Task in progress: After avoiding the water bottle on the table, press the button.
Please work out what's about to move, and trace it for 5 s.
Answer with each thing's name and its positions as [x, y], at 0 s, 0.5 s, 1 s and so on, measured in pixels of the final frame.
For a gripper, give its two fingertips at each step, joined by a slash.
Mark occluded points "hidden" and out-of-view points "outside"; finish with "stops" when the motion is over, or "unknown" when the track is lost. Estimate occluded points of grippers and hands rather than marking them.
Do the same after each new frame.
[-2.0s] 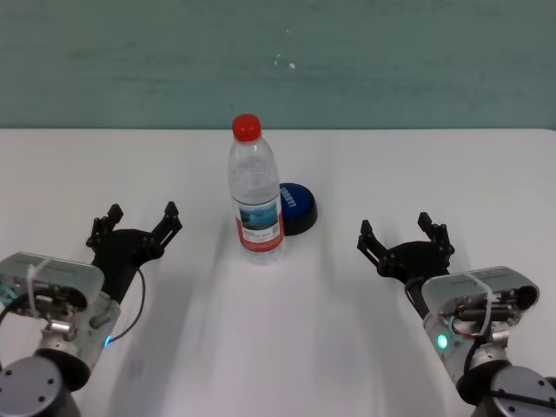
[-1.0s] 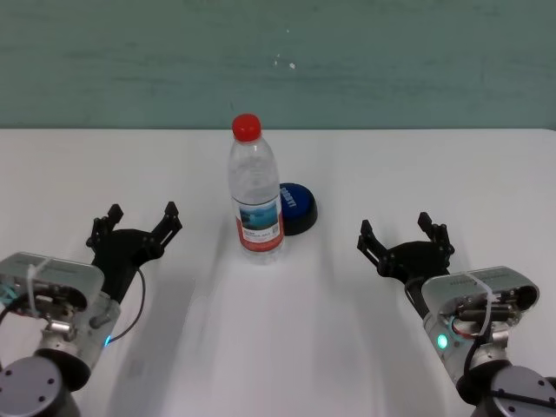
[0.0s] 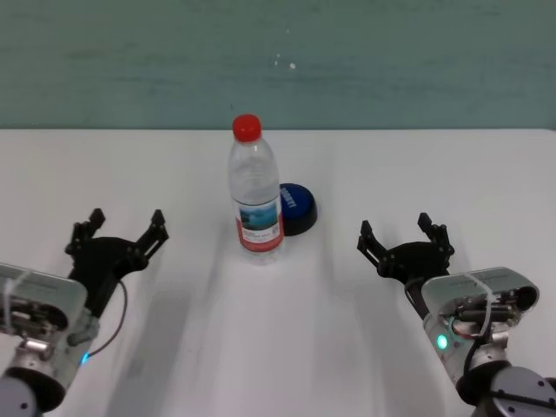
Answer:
robot's left gripper: [82, 202]/[142, 213] [90, 215]/[152, 232] [133, 226]/[189, 251] [159, 222]/[210, 253] [166, 213]/[216, 247] [163, 211]/[214, 245] [155, 215]/[205, 250] [115, 214]/[166, 248] [91, 192]/[141, 225] [110, 164]/[155, 197] [142, 146]/[184, 180]

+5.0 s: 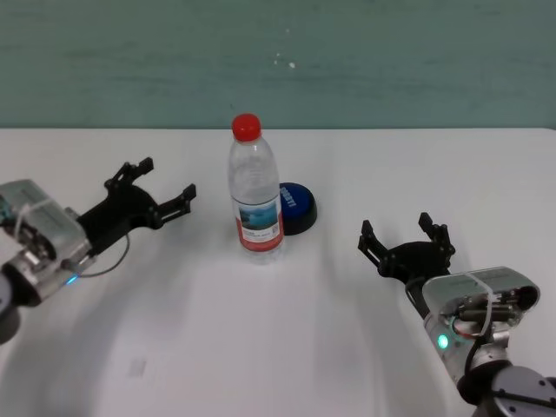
robot's left gripper: [142, 146]/[184, 180] [165, 141]/[205, 175] [169, 139]/[209, 173] [165, 140]/[205, 175] [153, 150]/[194, 186] [136, 167]/[180, 206] [141, 182]/[189, 223] [159, 189]/[210, 226] [175, 206]/[227, 239] [163, 227]/[219, 255] [147, 239]/[204, 265]

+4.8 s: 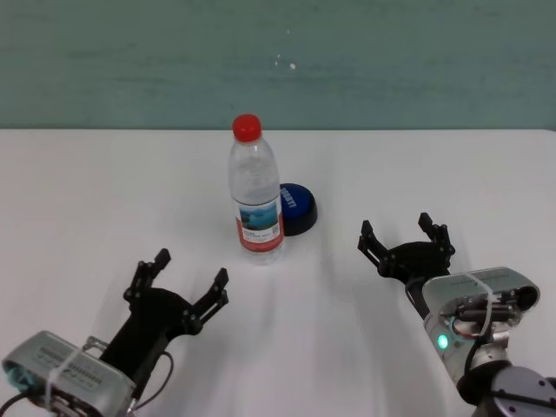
robot's left gripper: [152, 236]/[209, 262] [143, 240]/[199, 266] stops
robot's right gripper: [365, 217]/[419, 211] [365, 217]/[419, 211] [365, 217]/[419, 211] [365, 217]/[419, 211] [365, 217]/[419, 211] [365, 217]/[419, 210] [361, 204]/[416, 195] [342, 190]/[398, 173] [330, 201]/[385, 175] [333, 227]/[385, 196] [332, 250]/[382, 219]

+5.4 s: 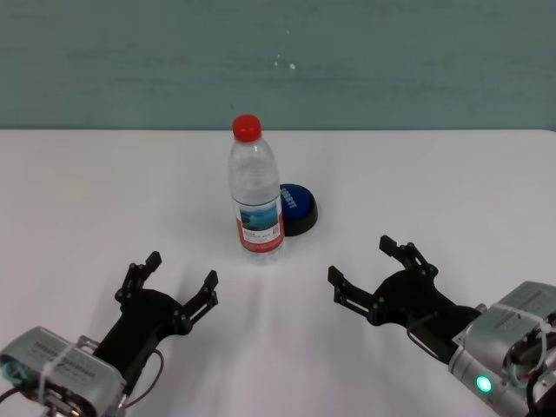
robot's right gripper: [329, 262]/[379, 234] [334, 266]/[383, 241] [350, 260]/[400, 236] [371, 253]/[421, 231] [378, 257]/[428, 235] [378, 259]/[428, 237] [378, 253]/[428, 230] [384, 227]/[434, 205] [382, 198]/[430, 174] [372, 181]/[418, 157] [358, 173]/[401, 149]

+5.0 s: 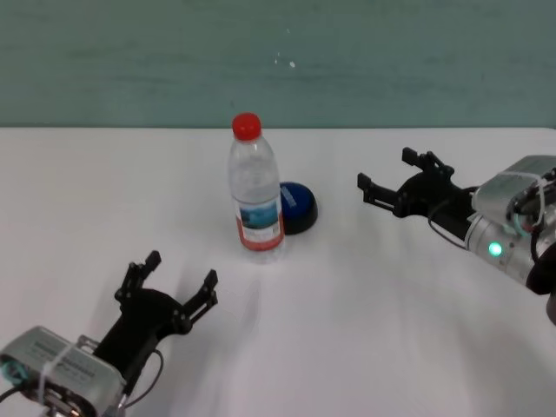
robot's right gripper: [358, 173]/[401, 149] [341, 171]/[382, 148] [331, 168]/[372, 144] [319, 165]/[359, 140] [309, 167]/[348, 143] [303, 174]/[341, 150] [298, 187]/[334, 163] [294, 198]/[330, 175] [294, 197]/[330, 175] [292, 191]/[328, 168] [289, 186]/[325, 164]

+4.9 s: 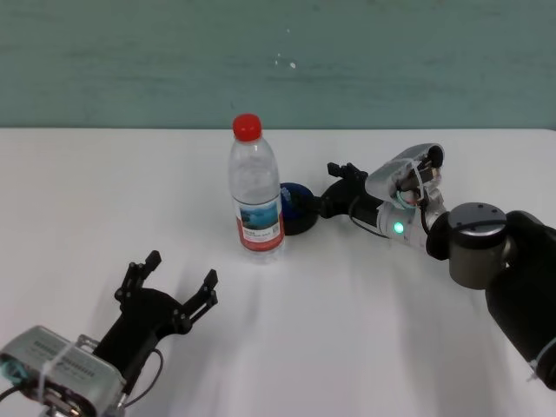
robot's right gripper: [290, 187]/[325, 164] [287, 188]/[323, 166] [285, 184]/[320, 162] [290, 165]/[327, 141] [305, 152]/[345, 126] [329, 152]/[371, 124] [352, 170]/[397, 141] [370, 196]/[418, 169] [377, 217]/[425, 193] [362, 236]/[408, 212] [349, 250]/[394, 224]

